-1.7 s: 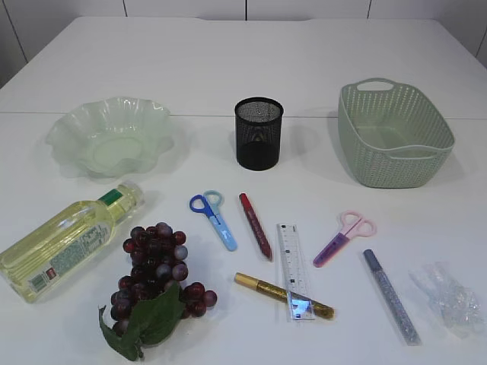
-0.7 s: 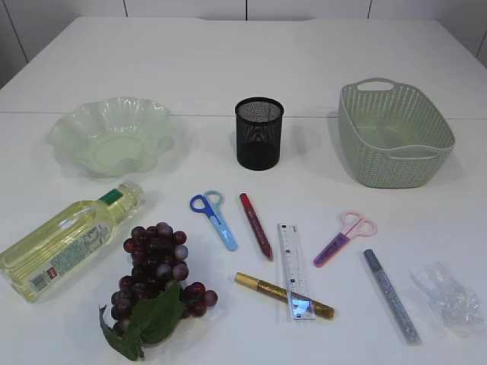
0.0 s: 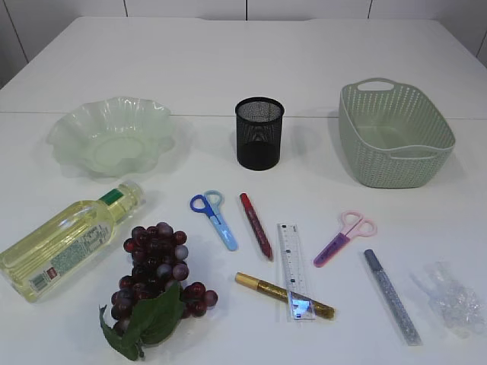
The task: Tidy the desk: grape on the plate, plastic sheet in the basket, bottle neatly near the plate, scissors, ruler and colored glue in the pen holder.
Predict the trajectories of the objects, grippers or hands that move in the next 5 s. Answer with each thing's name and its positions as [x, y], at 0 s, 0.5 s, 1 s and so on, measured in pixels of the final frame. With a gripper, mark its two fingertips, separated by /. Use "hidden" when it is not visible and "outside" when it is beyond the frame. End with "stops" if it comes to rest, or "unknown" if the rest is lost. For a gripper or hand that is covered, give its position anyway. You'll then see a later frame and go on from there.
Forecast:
bunch of dark red grapes with leaf: [154, 290] [154, 290] [154, 290] [154, 290] [154, 290] [154, 290] [154, 290] [154, 290] [147, 289] [141, 284] [136, 195]
robot's left gripper: outside outside outside outside outside [84, 211]/[108, 217] [129, 238]/[178, 249] [131, 259]/[183, 259] [144, 274]/[189, 275] [155, 279]/[168, 279] [156, 216]/[170, 216]

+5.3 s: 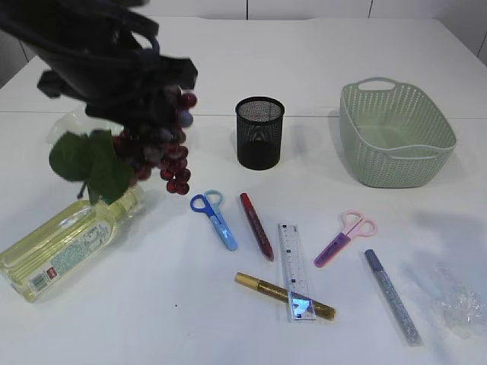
bunch of dark red grapes with leaf: [134, 144] [83, 85] [75, 93] [101, 123] [114, 129] [122, 130] stops
robot's left gripper: [158, 127]/[172, 126] [99, 16]/[113, 17] [88, 70]/[100, 70] [101, 97]/[121, 96] [86, 84]/[123, 82] [65, 139]/[95, 144] [35, 148]/[66, 153] outside/[32, 158] outside/[26, 146] outside outside
robot's right gripper: outside outside outside outside outside outside outside outside [478, 282]/outside [453, 288]/outside [440, 296]/[484, 283]

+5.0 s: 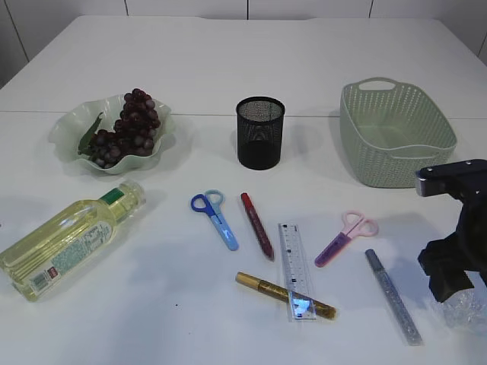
crumpled clear plastic sheet: [454, 300] [454, 301] [459, 296] [457, 238] [428, 152] [397, 91] [389, 138] stops
robot's left gripper: outside outside outside outside outside outside outside outside/[9, 203] outside/[10, 178] outside/[23, 188] [28, 197]/[56, 212]
robot's right gripper: [440, 294]/[484, 282] [442, 302]/[477, 292] [459, 298]/[462, 298] [456, 224]/[459, 223] [441, 87]/[443, 87] [398, 78]/[400, 78] [371, 104]/[409, 95] [409, 100]/[453, 88] [457, 128]/outside outside [480, 165]/outside

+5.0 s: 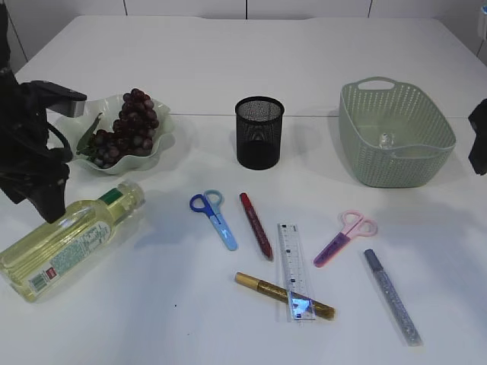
bottle of yellow liquid: [69, 241] [69, 241] [69, 241] [70, 242] [70, 243] [70, 244] [72, 247] [70, 248] [67, 210] [52, 197] [44, 146]
robot's left gripper: [30, 198]/[59, 215] [45, 206]/[79, 226] [46, 205]/[77, 228] [52, 223]/[81, 246] [57, 225]/[85, 248] [62, 224]/[89, 246] [66, 239]/[92, 260] [65, 251]/[84, 266] [72, 204]/[96, 216] [46, 206]/[74, 219] [38, 148]/[73, 158]

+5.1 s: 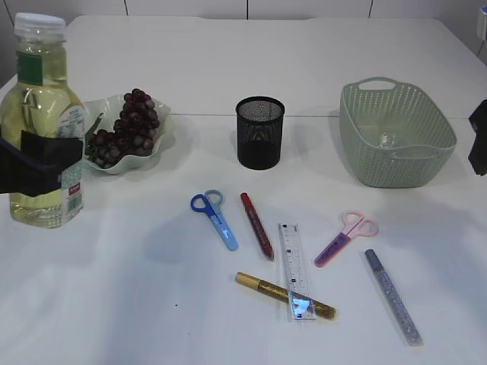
bottle of yellow liquid: [43, 130] [75, 112] [96, 104] [102, 112] [102, 135] [118, 161] stops
robot's left gripper: [45, 137]/[80, 147] [81, 111]/[115, 117] [106, 116]/[137, 121] [109, 119]/[140, 125] [98, 144]/[127, 150] [123, 166]/[149, 174] [125, 161]/[154, 169] [117, 141]/[154, 151] [96, 73]/[139, 85] [20, 19]/[66, 25] outside/[30, 110]

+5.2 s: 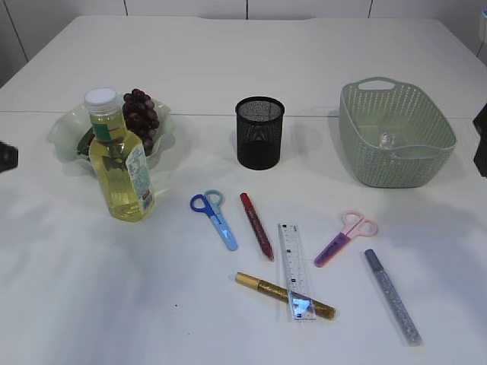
robot's left gripper: outside/[18, 153] outside outside outside outside outside outside outside stops
robot's right gripper: [485, 166]/outside [455, 171]/outside [412, 181]/[463, 171] [359, 167]/[409, 173] [329, 179]/[372, 200] [316, 188]/[355, 208] [341, 192]/[373, 210] [363, 201]/[397, 215] [317, 193]/[347, 209] [325, 204]/[357, 220] [327, 214]/[357, 230]

